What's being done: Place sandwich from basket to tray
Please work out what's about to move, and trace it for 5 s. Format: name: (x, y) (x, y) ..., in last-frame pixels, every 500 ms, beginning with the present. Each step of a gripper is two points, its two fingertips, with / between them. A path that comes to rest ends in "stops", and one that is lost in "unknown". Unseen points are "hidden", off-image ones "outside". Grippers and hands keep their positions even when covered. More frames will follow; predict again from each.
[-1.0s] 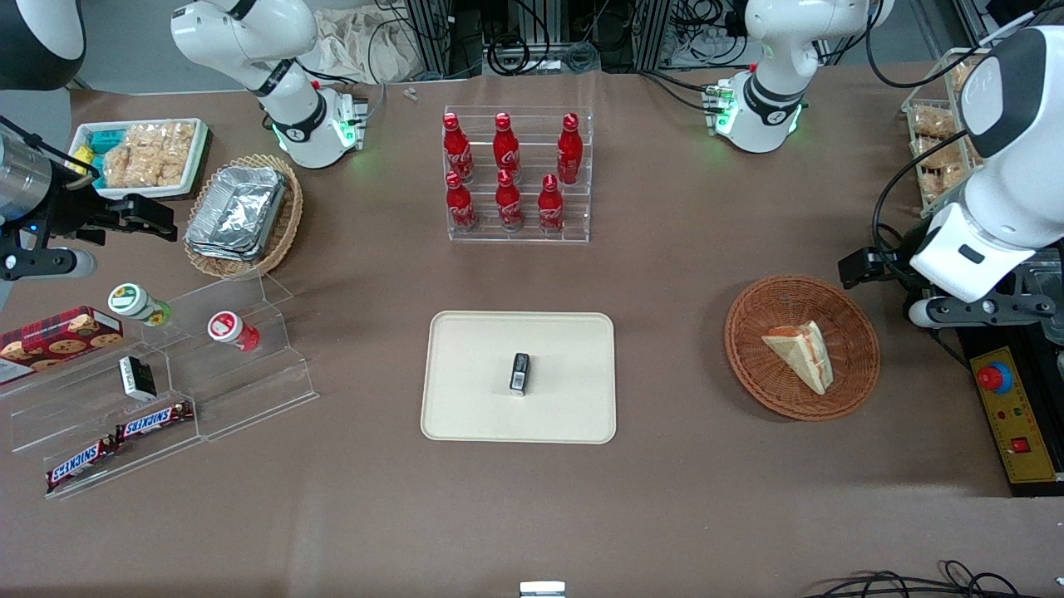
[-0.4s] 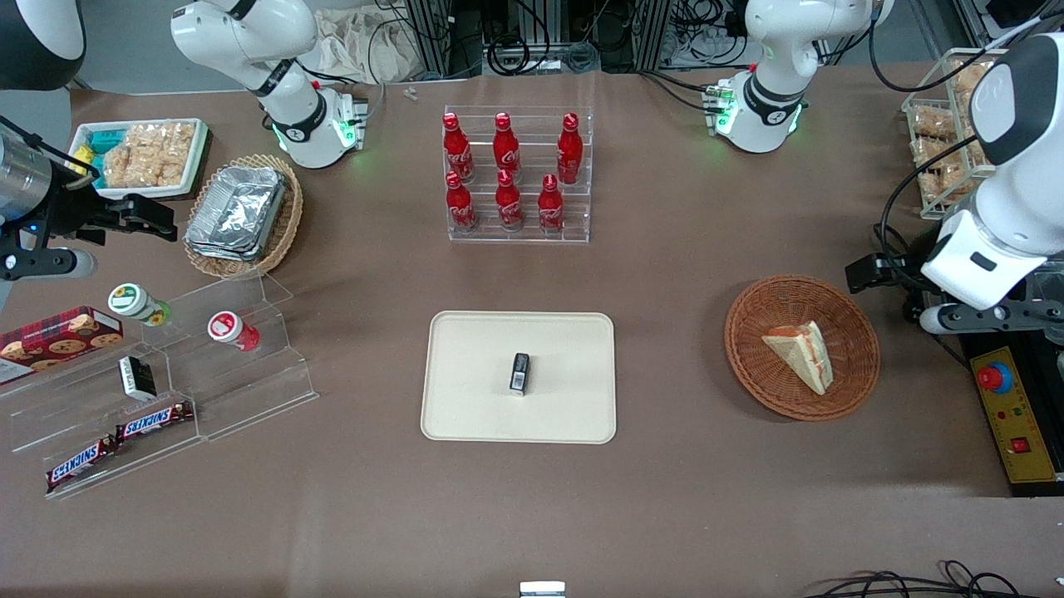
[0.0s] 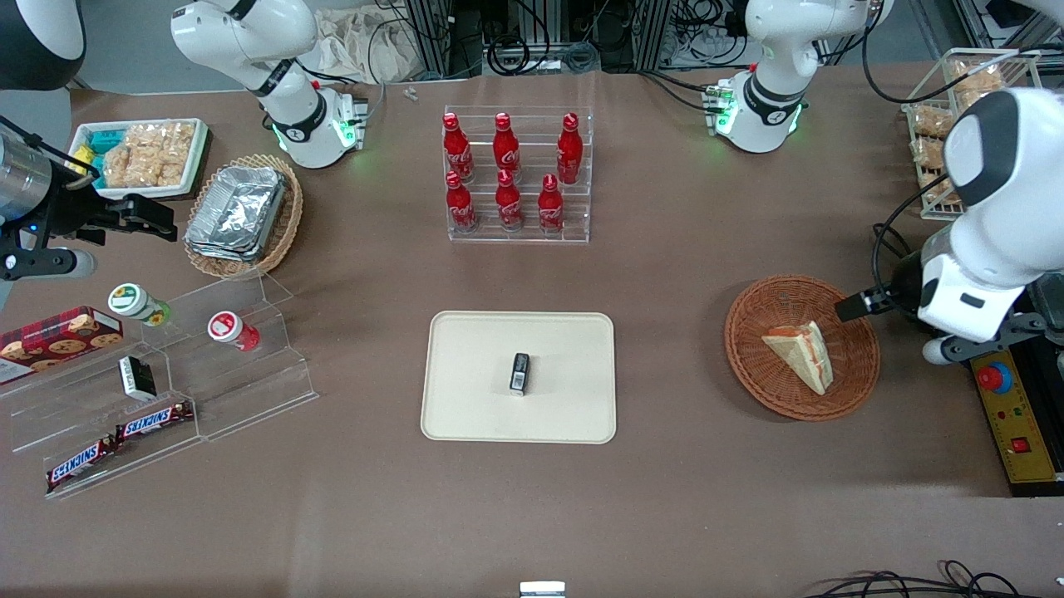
triangular sandwich: (801, 354) (801, 354) (801, 354) (801, 354) (801, 354) (801, 354) (800, 355) (803, 359) (819, 357) (826, 344) hidden
gripper: (845, 325)/(898, 307) (818, 351)/(860, 325) (800, 358)/(837, 331) (799, 359)/(836, 333) (791, 358)/(826, 333) (787, 363)/(822, 339) (790, 360)/(811, 345) (796, 358)/(804, 353) (817, 356)/(824, 351) (803, 340)/(811, 334) (702, 331)/(711, 328)

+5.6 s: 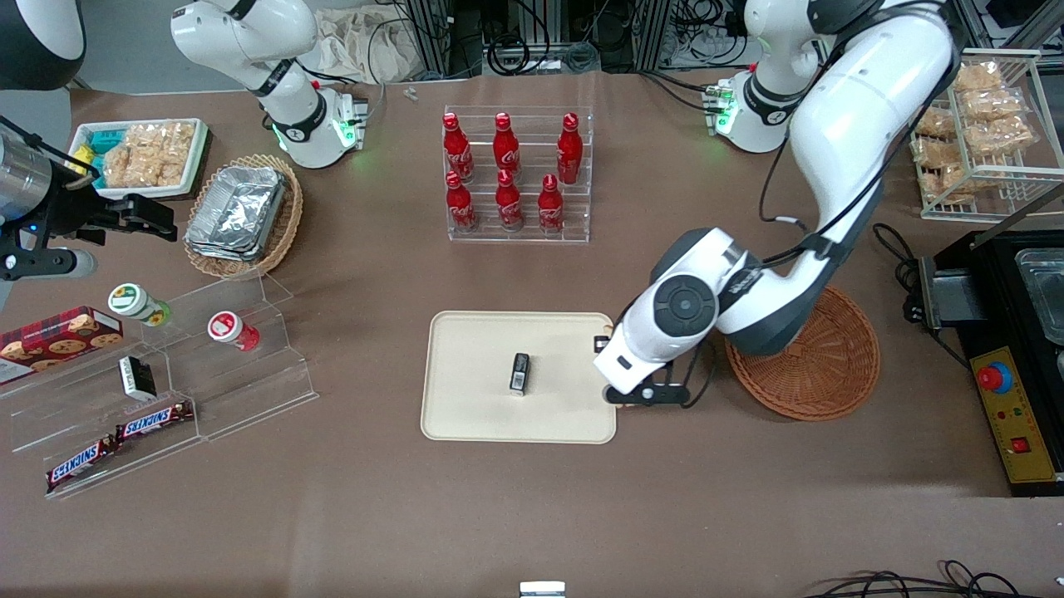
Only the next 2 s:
gripper: (620, 358)/(629, 358) (598, 367)/(606, 367) (584, 369)/(602, 369) (576, 378)/(622, 377) (637, 366)/(691, 362)

